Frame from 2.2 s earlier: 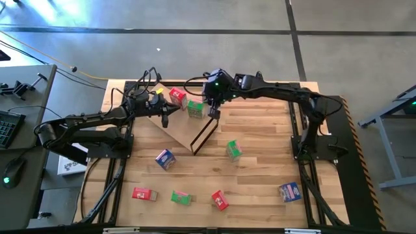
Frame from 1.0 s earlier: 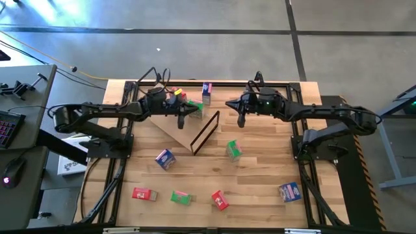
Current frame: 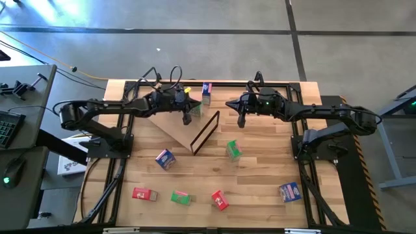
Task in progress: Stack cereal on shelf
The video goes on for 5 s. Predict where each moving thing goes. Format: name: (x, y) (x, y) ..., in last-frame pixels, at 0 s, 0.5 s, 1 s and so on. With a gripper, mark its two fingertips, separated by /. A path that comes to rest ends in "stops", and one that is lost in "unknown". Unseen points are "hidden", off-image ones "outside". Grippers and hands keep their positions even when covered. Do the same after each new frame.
robot's left gripper: (201, 103)/(201, 103) (191, 115)/(191, 115) (190, 111)/(190, 112) (187, 107)/(187, 107) (189, 108)/(189, 108) (198, 107)/(199, 107) (207, 109)/(207, 109) (205, 103)/(205, 104) (203, 102)/(203, 102) (202, 100)/(202, 100) (201, 106)/(201, 106)

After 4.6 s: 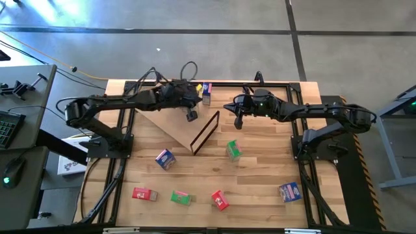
robot's left gripper: (202, 99)/(202, 100) (200, 106)/(200, 106) (198, 105)/(198, 105) (192, 106)/(192, 107) (183, 116)/(183, 116) (170, 127)/(172, 132) (164, 140)/(167, 144) (159, 149)/(165, 155) (158, 152)/(164, 159) (167, 153)/(172, 161) (166, 156)/(171, 163)
robot's right gripper: (224, 107)/(224, 107) (223, 105)/(223, 105) (222, 105)/(222, 105) (228, 106)/(228, 106) (234, 111)/(234, 111) stops

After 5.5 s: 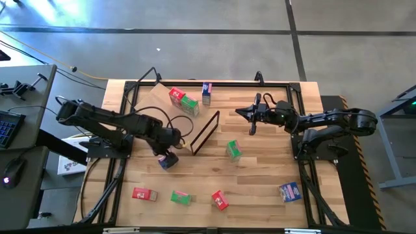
blue cereal box: (168, 159) hidden hidden hidden hidden (170, 142) hidden hidden hidden (194, 120) (195, 122)
robot's left gripper: (165, 155)/(173, 165) (162, 157)/(169, 169) (160, 156)/(167, 167) (164, 155)/(171, 164) (164, 156)/(167, 161) (167, 134)/(167, 138) (181, 114)/(181, 117) (185, 118)/(184, 122) (187, 115)/(184, 122) (192, 114)/(189, 121) (194, 114)/(191, 122)

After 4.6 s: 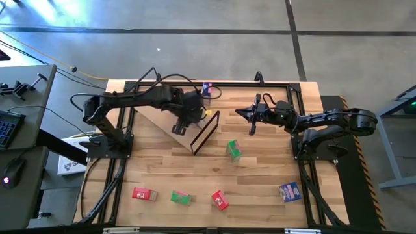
blue cereal box: (194, 120) (195, 122) (195, 122) (195, 122) (196, 120) (197, 118) (198, 118) (200, 118) (201, 117) stops
robot's left gripper: (193, 115)/(190, 122) (194, 114)/(191, 122) (190, 115)/(189, 122) (186, 124)/(187, 126) (192, 123)/(193, 123) (192, 126)/(192, 127) (189, 122)/(190, 122) (189, 121)/(190, 122) (193, 116)/(193, 116) (195, 123)/(196, 123) (201, 125)/(201, 125)

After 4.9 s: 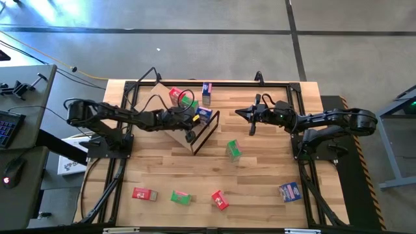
robot's left gripper: (200, 123)/(200, 123) (202, 122)/(202, 123) (200, 119)/(201, 120) (192, 118)/(192, 118) (181, 120)/(181, 120) (158, 146)/(160, 152) (145, 173)/(148, 184) (142, 185)/(144, 197) (143, 187)/(145, 199) stops

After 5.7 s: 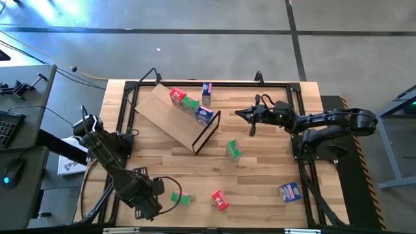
robot's left gripper: (145, 187)/(146, 200) (145, 187)/(146, 200) (143, 185)/(144, 196) (151, 168)/(150, 175) (160, 122)/(159, 128) (168, 106)/(166, 112) (170, 102)/(166, 110) (166, 100)/(163, 109) (164, 112)/(168, 116) (177, 127)/(177, 127) (176, 118)/(176, 118)

